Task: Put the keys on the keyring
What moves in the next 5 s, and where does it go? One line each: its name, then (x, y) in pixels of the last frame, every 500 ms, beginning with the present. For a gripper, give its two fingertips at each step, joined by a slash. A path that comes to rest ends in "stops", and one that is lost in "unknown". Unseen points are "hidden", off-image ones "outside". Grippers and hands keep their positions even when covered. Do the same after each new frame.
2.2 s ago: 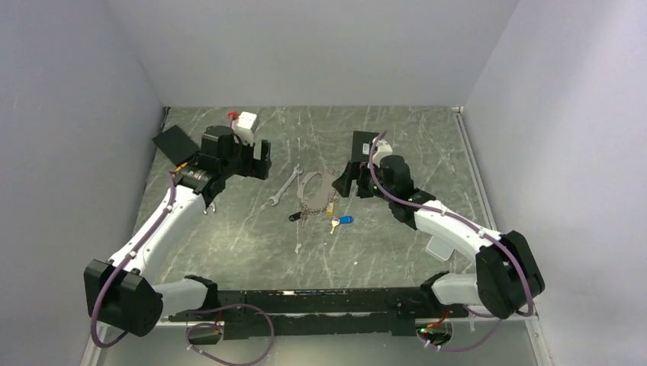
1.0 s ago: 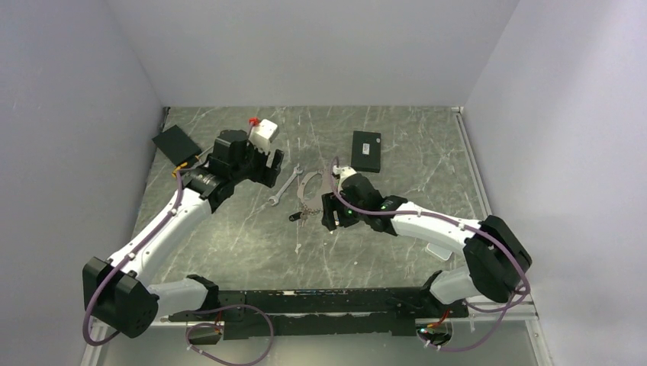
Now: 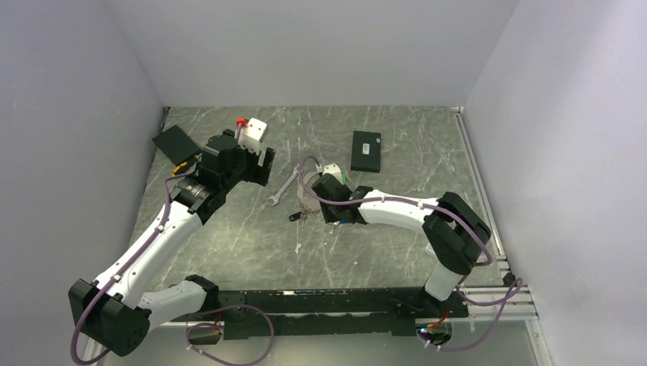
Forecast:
robot's right gripper: (329, 214)/(336, 211) (333, 217)/(339, 215) (337, 216)/(337, 216) (336, 214)/(336, 214) (330, 213)/(340, 210) (334, 218)/(340, 215) (332, 218)/(337, 216) (329, 216)/(333, 215) (318, 230)/(324, 227) (313, 229)/(322, 223) (307, 243)/(314, 237)

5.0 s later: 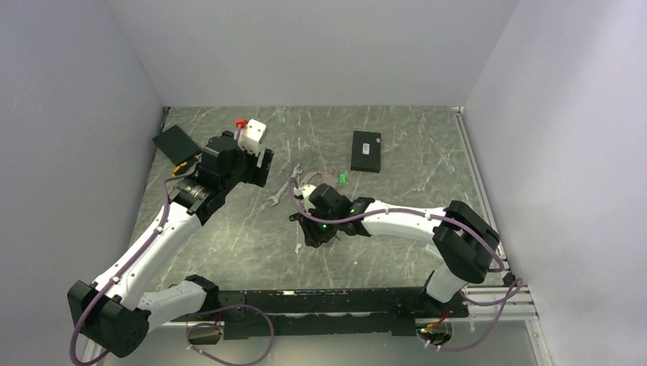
robot's left gripper: (243, 154)/(268, 165) (243, 154)/(268, 165) (243, 154)/(268, 165) (243, 154)/(268, 165) (240, 152)/(265, 163) (230, 148)/(258, 159) stops
robot's right gripper: (306, 243)/(314, 236) (319, 244)/(327, 238) (333, 230)/(343, 225) (325, 228)/(334, 222) (324, 228)/(331, 221) (326, 233)/(333, 225) (328, 228)/(331, 225) (329, 226)/(329, 226) (325, 228)/(325, 228) (321, 232)/(333, 221) (322, 226)/(331, 216)

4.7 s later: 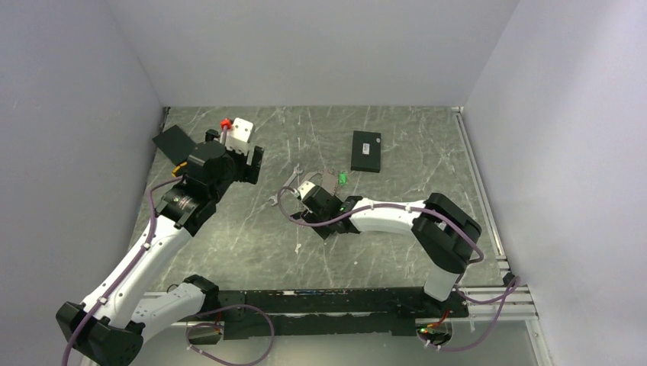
key with blue tag: hidden hidden hidden hidden hidden (323, 226) (322, 232) (322, 223) (318, 209) (316, 205) (315, 204)
robot's left gripper: (229, 148)/(258, 158) (230, 148)/(258, 159) (232, 149)/(260, 160) (235, 149)/(262, 160) (235, 149)/(263, 161) (236, 150)/(263, 161) (254, 154)/(278, 170) (287, 180)/(298, 203) (298, 190)/(304, 210) (307, 190)/(311, 205) (311, 190)/(314, 203)
robot's right gripper: (322, 228)/(332, 217) (321, 221)/(325, 216) (321, 221)/(321, 220) (321, 231)/(332, 222) (328, 227)/(335, 221) (324, 222)/(325, 222) (324, 227)/(324, 227) (325, 213)/(325, 213) (322, 193)/(322, 193) stops

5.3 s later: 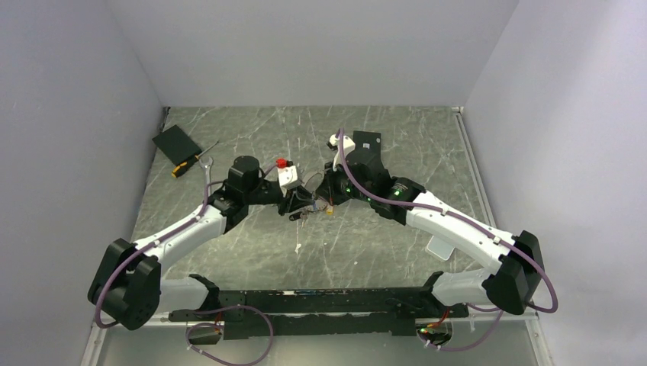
key with blue tag: (315, 203) (315, 201) (311, 203) (307, 206) (309, 211) (309, 213) (308, 214) (308, 216) (306, 217) (309, 219) (325, 216)
robot's left gripper: (314, 198)/(315, 202) (312, 200)/(312, 200) (305, 202)/(305, 202) (302, 209)/(302, 209) (304, 215)/(304, 215) (305, 217)/(305, 217) (306, 218)/(306, 218) (306, 218)/(306, 218) (305, 220)/(305, 220) (306, 212)/(303, 235) (304, 203)/(304, 228)
robot's right gripper: (317, 190)/(318, 190) (318, 191)/(318, 191) (313, 200)/(325, 193) (318, 229)/(324, 212) (309, 228)/(310, 219) (307, 225)/(310, 214) (306, 221)/(309, 214) (306, 220)/(307, 217) (305, 219)/(306, 219) (308, 218)/(308, 218) (329, 210)/(329, 210)

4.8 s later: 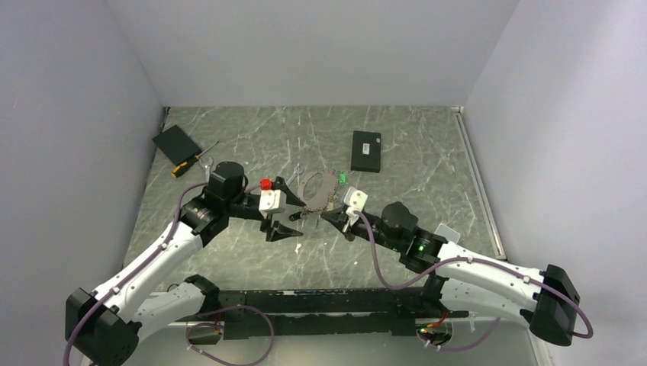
key with blue tag: (319, 218) (338, 209) (354, 198) (353, 200) stops
robot's left gripper: (305, 206)/(303, 233) (306, 204)/(308, 221) (312, 206)/(317, 218) (316, 210)/(320, 219) (315, 209)/(318, 214) (318, 209)/(318, 209) (316, 216)/(317, 219) (309, 206)/(314, 214) (312, 212)/(315, 216) (318, 220)/(319, 221) (306, 226)/(311, 227)
robot's right gripper: (321, 214)/(321, 214) (338, 205)/(338, 205) (357, 192)/(357, 192) stops

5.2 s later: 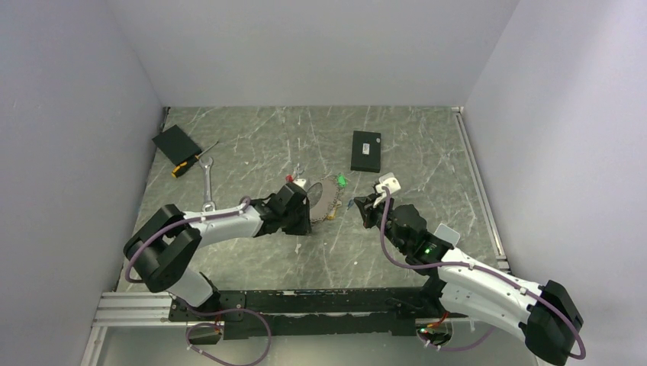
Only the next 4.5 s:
key with blue tag: (351, 203) (351, 203) (350, 203) (351, 203) (350, 204) (350, 204) (350, 204) (350, 204) (345, 208) (335, 217)
large metal keyring with tags: (320, 200) (320, 200) (321, 199) (323, 199) (323, 198) (325, 197) (325, 197) (327, 201) (327, 208) (327, 214)
robot's left gripper: (306, 230)/(311, 230) (308, 224)/(314, 223) (312, 221)/(317, 220) (318, 219)/(325, 218) (315, 223)/(321, 222) (319, 218)/(324, 218) (320, 217)/(320, 217) (319, 217)/(319, 217) (316, 218)/(316, 218) (313, 221)/(313, 221)
robot's right gripper: (356, 198)/(356, 197) (355, 198)/(355, 198) (355, 198)/(355, 198) (354, 199)/(355, 199) (354, 199)/(354, 199) (354, 200)/(354, 200) (354, 200)/(354, 200) (354, 200)/(354, 200) (349, 203)/(349, 203) (336, 211)/(337, 211)

